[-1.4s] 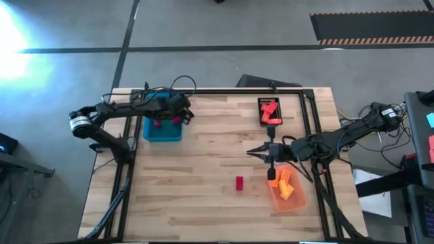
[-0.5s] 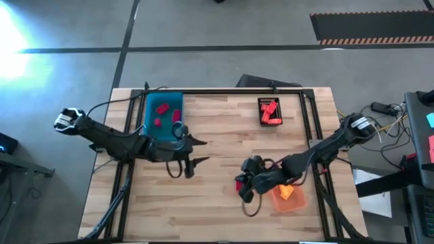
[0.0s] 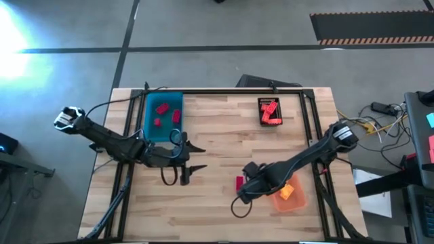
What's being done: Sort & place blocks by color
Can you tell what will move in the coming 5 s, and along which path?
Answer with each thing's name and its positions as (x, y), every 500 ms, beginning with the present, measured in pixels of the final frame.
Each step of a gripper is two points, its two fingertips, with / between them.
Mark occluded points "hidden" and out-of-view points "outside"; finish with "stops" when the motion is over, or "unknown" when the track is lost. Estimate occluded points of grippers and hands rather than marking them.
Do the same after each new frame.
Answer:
dark red block: (239, 183) hidden hidden hidden hidden (223, 179) (219, 180) (213, 181) (212, 179) (210, 161) hidden
robot's left gripper: (205, 151)/(207, 164) (203, 149)/(204, 163) (198, 144)/(198, 158) (201, 147)/(201, 161) (201, 147)/(202, 161) (203, 156)/(202, 170) (206, 167)/(203, 182) (214, 172)/(211, 187) (215, 176)/(214, 184) (216, 168)/(216, 175) (193, 115)/(197, 120)
robot's right gripper: (253, 186)/(253, 186) (240, 190)/(247, 187) (232, 190)/(243, 186) (237, 187)/(243, 183) (236, 184)/(239, 180) (228, 182)/(230, 177) (215, 187)/(215, 180) (213, 185)/(213, 178) (212, 184)/(212, 177) (213, 184)/(214, 170) (225, 173)/(229, 159)

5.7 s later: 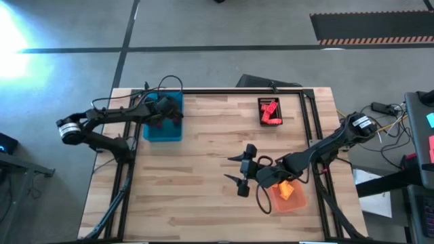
robot's left gripper: (166, 105)/(171, 107) (172, 108)/(179, 113) (185, 142)/(185, 144) (175, 142)/(175, 142) (173, 144)/(173, 144) stops
robot's right gripper: (225, 174)/(228, 160) (226, 171)/(229, 157) (246, 149)/(250, 137) (266, 134)/(270, 123) (276, 130)/(280, 120) (279, 132)/(283, 122) (277, 134)/(280, 125) stops

